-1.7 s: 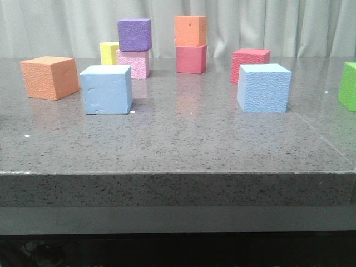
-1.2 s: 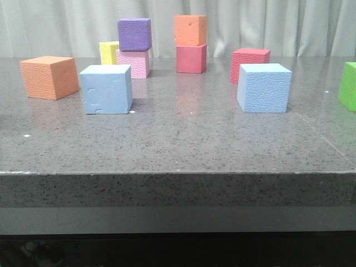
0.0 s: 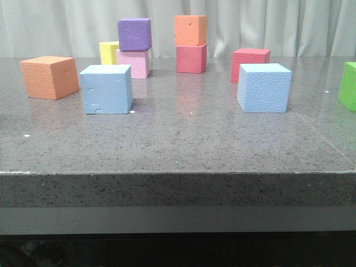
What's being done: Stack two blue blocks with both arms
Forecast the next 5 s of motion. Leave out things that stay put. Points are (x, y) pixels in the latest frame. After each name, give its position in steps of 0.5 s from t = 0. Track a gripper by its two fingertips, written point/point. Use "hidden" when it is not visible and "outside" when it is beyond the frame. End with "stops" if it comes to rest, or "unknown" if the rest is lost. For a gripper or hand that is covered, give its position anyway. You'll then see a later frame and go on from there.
light blue foam block: (264, 88) (264, 88) (264, 88) (264, 88) (263, 88) (254, 74) (218, 68) (189, 84) (184, 96) stops
robot's right gripper: outside outside (308, 1)/outside (246, 37)/(289, 42) (234, 76)/(272, 78) (236, 78)/(267, 79) (184, 64)/(197, 57) (166, 91)/(168, 77) (162, 101)/(165, 82) (158, 28)/(170, 18) outside

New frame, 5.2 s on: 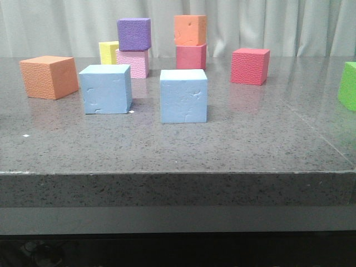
light blue foam block: (106, 89) (106, 89) (106, 89) (106, 89) (107, 89) (110, 76) (125, 34) (165, 31) (185, 34) (184, 45) (185, 51)
robot's left gripper: outside outside outside (81, 37)/(122, 40) (93, 84)/(132, 87) (95, 86)/(125, 90) (128, 18)/(146, 26) (169, 17)/(175, 23) (182, 27)/(187, 35) (181, 40)/(184, 49) (181, 39)/(184, 51)

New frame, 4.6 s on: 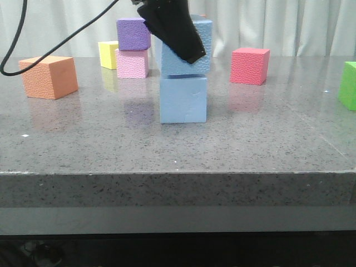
robot's left gripper: (181, 40)/(184, 49) (181, 39)/(184, 51) outside outside outside outside outside outside outside outside outside

